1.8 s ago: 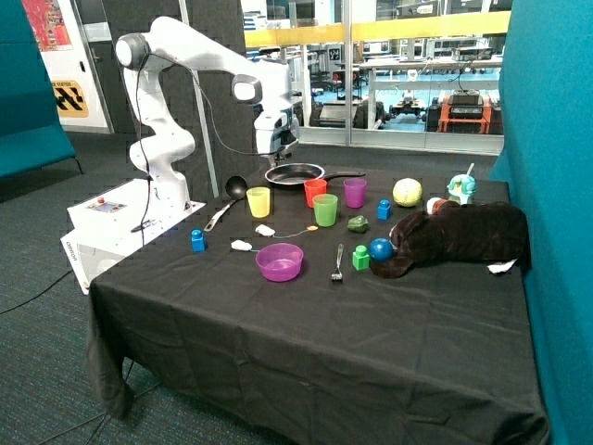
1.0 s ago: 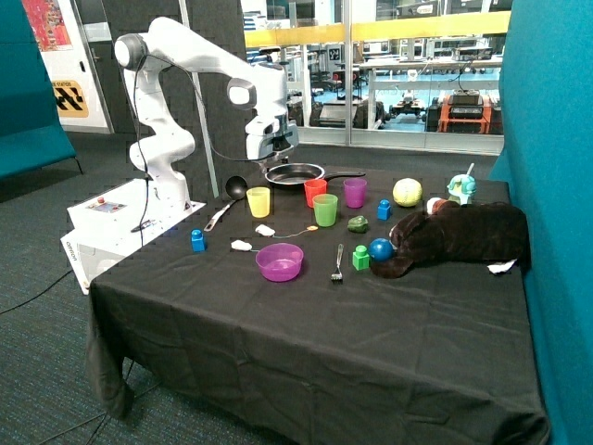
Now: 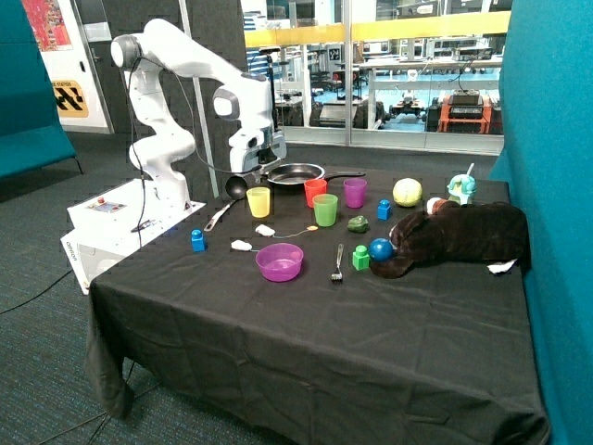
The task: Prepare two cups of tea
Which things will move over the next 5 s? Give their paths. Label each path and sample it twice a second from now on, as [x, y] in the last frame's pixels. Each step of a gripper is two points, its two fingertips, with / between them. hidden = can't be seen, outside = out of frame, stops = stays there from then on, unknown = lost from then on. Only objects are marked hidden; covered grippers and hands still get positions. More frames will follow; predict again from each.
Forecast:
gripper: [261, 182]/[264, 181] [249, 193]/[257, 189] [241, 205]/[254, 199] [236, 218]/[250, 211] [233, 229]/[247, 223] [232, 237]/[245, 230] [231, 242]/[244, 235] [228, 245]/[242, 238] [230, 249]/[243, 241] [231, 250]/[242, 243] [235, 247]/[237, 246]

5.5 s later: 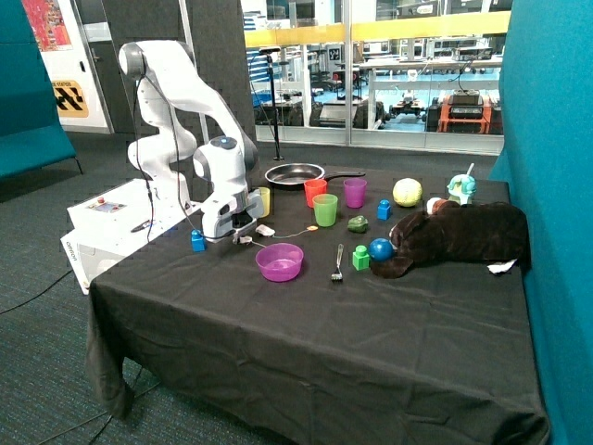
white tea bag with yellow tag: [244, 239] [263, 220] [282, 201] [301, 187] [318, 180] [326, 181] [328, 187] [327, 191] [326, 191] [325, 191] hidden
gripper: [238, 242]/[239, 241] [253, 220]/[254, 220] [275, 203]/[276, 202] [294, 191]/[295, 190] [313, 183]/[313, 182] [320, 185]/[321, 184] [321, 191]/[322, 190] [321, 194]/[321, 194] [319, 194]/[319, 194] [315, 197]/[321, 191] [316, 197]/[322, 189]

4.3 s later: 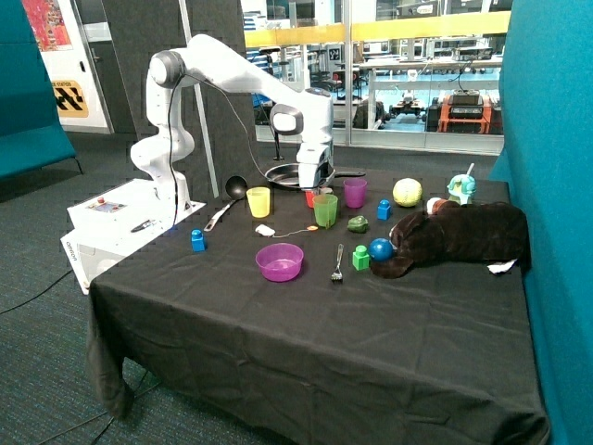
gripper: [317, 195]/[319, 193] [315, 197]/[322, 190] [311, 194]/[318, 186] [286, 195]/[295, 188] [265, 201]/[275, 195] [255, 210]/[268, 204] [253, 219]/[267, 212] [253, 225]/[266, 218] [254, 230]/[267, 223] [254, 233]/[266, 227] [256, 235]/[266, 229]

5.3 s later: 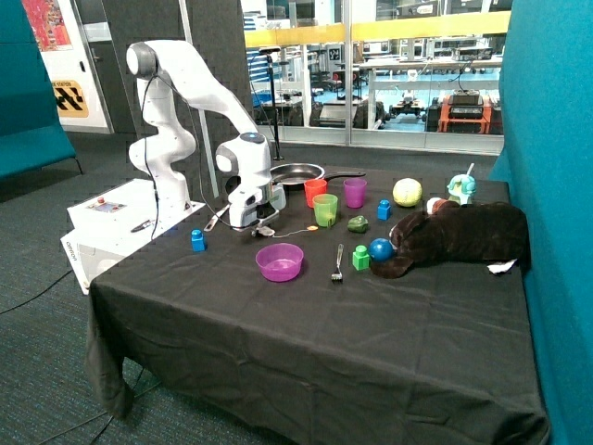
white tea bag with yellow tag: [265, 231] [265, 232] [266, 230] [272, 219] [289, 202] [306, 188] [315, 179] [320, 174] stops
gripper: [257, 235]/[266, 229] [258, 234]/[263, 231] [260, 232]/[262, 231] [264, 221]/[266, 220] [283, 204]/[284, 203] [301, 190]/[302, 189] [311, 181]/[312, 180] [316, 177]/[316, 176] stops

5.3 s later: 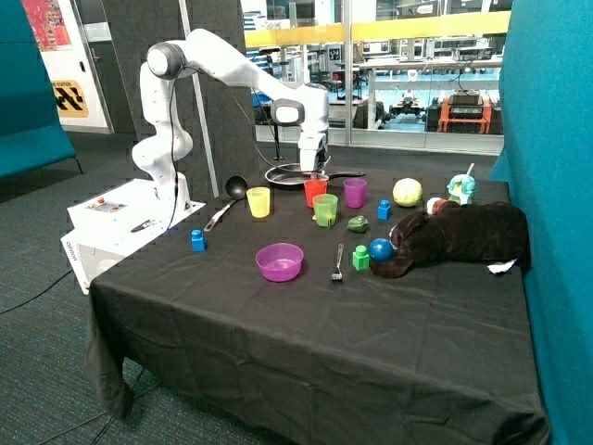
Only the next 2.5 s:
gripper: [316, 179]/[317, 177] [315, 179]/[318, 176] [314, 177]/[316, 174] [306, 175]/[312, 169] [299, 174]/[306, 167] [296, 175]/[302, 170]

